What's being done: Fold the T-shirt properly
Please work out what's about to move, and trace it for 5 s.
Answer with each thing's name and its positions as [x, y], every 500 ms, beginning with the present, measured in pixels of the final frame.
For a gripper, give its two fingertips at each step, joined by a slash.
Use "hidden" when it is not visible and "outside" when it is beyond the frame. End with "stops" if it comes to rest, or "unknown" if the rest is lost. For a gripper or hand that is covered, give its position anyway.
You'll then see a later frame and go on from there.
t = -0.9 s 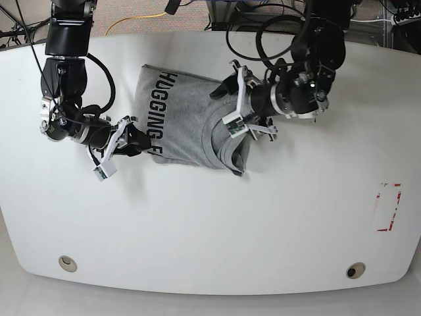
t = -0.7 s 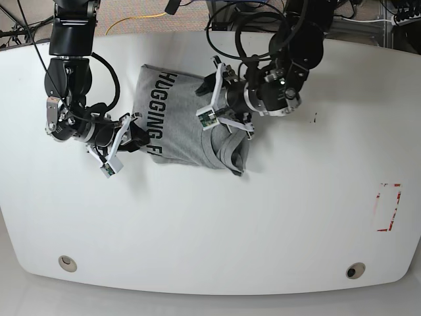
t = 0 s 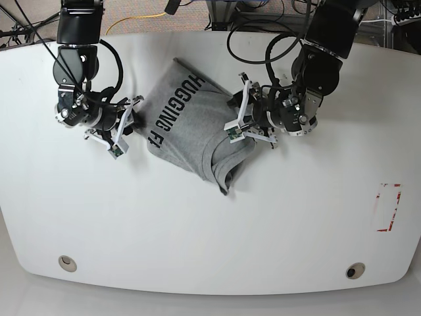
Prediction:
grey T-shirt with black lettering: [196, 125] [219, 129] [242, 134] [273, 139] [304, 144] [335, 146] [369, 134] [403, 122] stops
robot's left gripper: [239, 126]/[232, 112] [270, 159]/[261, 145] [259, 162]/[247, 151] [244, 155]/[221, 144] [260, 148]/[238, 139] [361, 144]/[341, 141] [416, 132]/[397, 127] [418, 175]/[397, 164] [355, 163]/[329, 155] [315, 86]/[290, 76] [315, 12]/[292, 3]
robot's right gripper: [139, 128]/[131, 133] [193, 92]/[186, 100] [221, 91]/[215, 99] [169, 118]/[160, 125] [126, 128]/[117, 132] [121, 127]/[112, 131] [123, 131]/[114, 135] [119, 133]/[109, 137] [113, 137]/[103, 141] [111, 85]/[104, 87] [110, 18]/[104, 18]

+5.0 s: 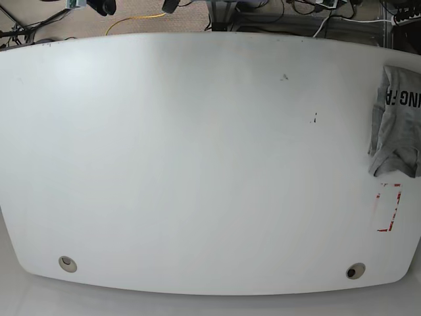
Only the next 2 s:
robot's left gripper: [315, 12]/[292, 3] outside outside [312, 8]/[294, 6] [307, 16]/[288, 14]
robot's right gripper: [110, 18]/[104, 18] outside outside [149, 7]/[145, 7] [148, 16]/[143, 16]

